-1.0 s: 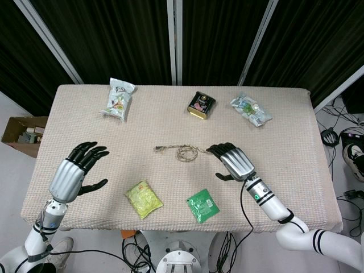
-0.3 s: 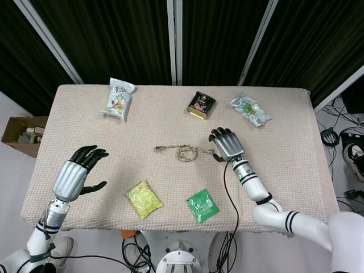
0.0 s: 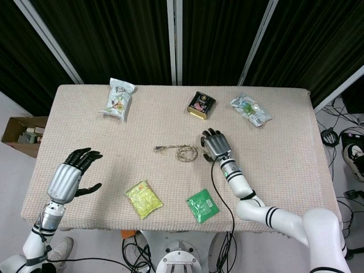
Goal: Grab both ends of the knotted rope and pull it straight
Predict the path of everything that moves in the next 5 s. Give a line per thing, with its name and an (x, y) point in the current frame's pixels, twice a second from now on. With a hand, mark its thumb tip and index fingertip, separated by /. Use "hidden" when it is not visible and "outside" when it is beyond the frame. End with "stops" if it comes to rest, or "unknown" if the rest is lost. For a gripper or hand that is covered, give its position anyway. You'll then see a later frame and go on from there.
beige braided rope: (184, 152) (184, 152) (184, 151) (192, 146) (197, 147) (197, 147) (197, 147) (198, 144) (188, 140) (178, 148) (176, 149)
left robot hand: (101, 184)/(103, 156) (100, 185)/(100, 156) (100, 181)/(102, 152) (127, 164)/(131, 144) (163, 153)/(166, 140) (170, 149)/(170, 143) (170, 149)/(171, 144) (166, 145)/(166, 141) (127, 142)/(127, 138) (101, 144)/(101, 140) (92, 144)/(92, 140)
right robot hand: (204, 154)/(202, 146) (201, 152)/(201, 147) (204, 147)/(204, 143) (216, 137)/(215, 133) (225, 134)/(224, 130) (226, 133)/(225, 130) (227, 133)/(227, 130) (230, 133)/(230, 130) (250, 136)/(249, 133) (256, 142)/(256, 139) (260, 146)/(260, 143)

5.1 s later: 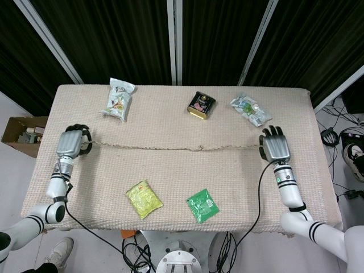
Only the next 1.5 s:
left robot hand: (91, 144)/(90, 140) (85, 143)/(85, 139) (84, 144)/(84, 137) (84, 143)/(84, 127)
right robot hand: (260, 147)/(260, 144) (262, 149)/(263, 147) (264, 151)/(264, 144) (267, 152)/(267, 127)

